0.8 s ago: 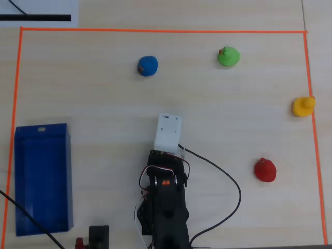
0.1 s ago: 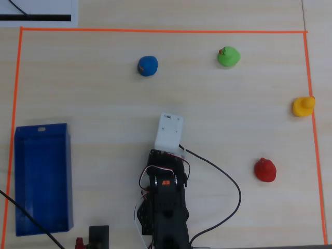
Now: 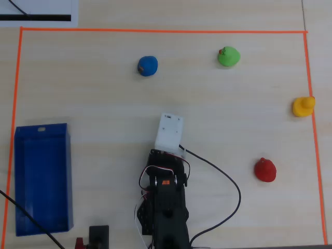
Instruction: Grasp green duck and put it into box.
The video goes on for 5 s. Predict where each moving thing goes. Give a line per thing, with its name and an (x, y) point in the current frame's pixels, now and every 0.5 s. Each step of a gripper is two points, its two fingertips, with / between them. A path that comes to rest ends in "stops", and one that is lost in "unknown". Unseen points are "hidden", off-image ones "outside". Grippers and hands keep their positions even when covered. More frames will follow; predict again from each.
green duck: (229, 57) (229, 57) (229, 57) (229, 57) (229, 57) (229, 57) (229, 57) (229, 57) (230, 56) (233, 55) (236, 53)
gripper: (163, 154)/(163, 154) (189, 116)/(189, 116) (278, 52)/(258, 37) (281, 38)/(251, 19) (253, 48)/(226, 32) (253, 45)/(228, 30) (247, 53)/(223, 39) (245, 55)/(222, 41) (242, 56)/(220, 44) (239, 59)/(219, 48) (240, 54)/(236, 52)

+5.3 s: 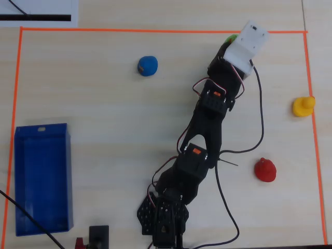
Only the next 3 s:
green duck: (234, 45) (122, 66) hidden (37, 205) (44, 211) (49, 216) (49, 216)
gripper: (236, 44)/(232, 41) (120, 74)/(116, 71) (56, 169)/(51, 169) (43, 190)/(32, 194) (56, 138)/(37, 139) (131, 108)/(131, 108) (155, 140)/(155, 140)

